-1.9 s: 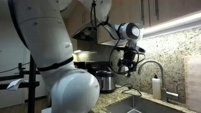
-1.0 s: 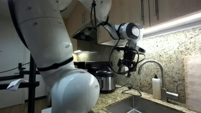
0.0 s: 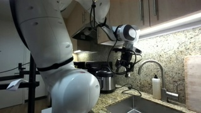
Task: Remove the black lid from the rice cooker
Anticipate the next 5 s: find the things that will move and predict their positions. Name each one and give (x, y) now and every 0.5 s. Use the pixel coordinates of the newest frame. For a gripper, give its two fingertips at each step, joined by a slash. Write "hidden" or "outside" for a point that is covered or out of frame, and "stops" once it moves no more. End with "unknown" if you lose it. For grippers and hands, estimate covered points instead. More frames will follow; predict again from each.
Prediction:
gripper: (126, 77)/(117, 73) (116, 79)/(108, 77) (113, 72)/(107, 74) (114, 70)/(107, 73) (112, 60)/(106, 65) (111, 62)/(107, 68) (106, 60)/(104, 66) (108, 61)/(106, 68) (107, 61)/(106, 68) (107, 61)/(105, 67) (111, 62)/(109, 68)

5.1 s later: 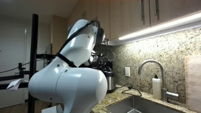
gripper: (111, 62)/(109, 68) (110, 66)/(108, 69) (109, 68)/(109, 68) (109, 68)/(108, 68) (108, 68)/(108, 68) (108, 68)/(108, 68) (107, 68)/(107, 69) stops

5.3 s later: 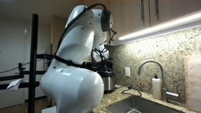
gripper: (106, 69)/(106, 69) (105, 69)/(105, 70) (104, 69)/(105, 69) (103, 68)/(103, 69) (103, 68)/(103, 69) (103, 68)/(103, 68) (103, 67)/(103, 67) (103, 67)/(103, 67) (100, 64)/(100, 65) (101, 65)/(101, 65) (101, 67)/(101, 67)

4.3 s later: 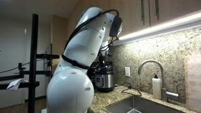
gripper: (101, 65)/(101, 65) (101, 67)/(101, 67) (101, 67)/(101, 68) (101, 68)/(101, 69) (102, 68)/(102, 68) (103, 68)/(103, 68) (104, 67)/(105, 67) (104, 65)/(104, 65) (103, 65)/(103, 66) (106, 63)/(106, 63) (102, 68)/(102, 68)

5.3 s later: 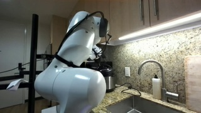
black cooker lid: (105, 70) (104, 69) (101, 65) (101, 65) (101, 65) (102, 66) (103, 64) (104, 62) (107, 60) (112, 58) (114, 59)
gripper: (101, 69)/(101, 69) (102, 67)/(102, 68) (103, 61)/(104, 61) (103, 59)/(103, 59) (101, 61)/(101, 61) (103, 62)/(104, 62) (102, 59)/(102, 59) (106, 56)/(106, 57) (109, 55)/(109, 55) (117, 51)/(116, 52) (116, 53)/(116, 53)

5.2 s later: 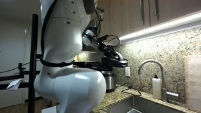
black cooker lid: (114, 61) (132, 54) (160, 41) (175, 40) (184, 53) (192, 59) (200, 66) hidden hidden hidden hidden
gripper: (117, 55)/(117, 55) (133, 48)/(133, 48) (164, 31)/(164, 31) (172, 29)/(171, 29) (198, 40)/(196, 41) outside outside outside outside outside outside

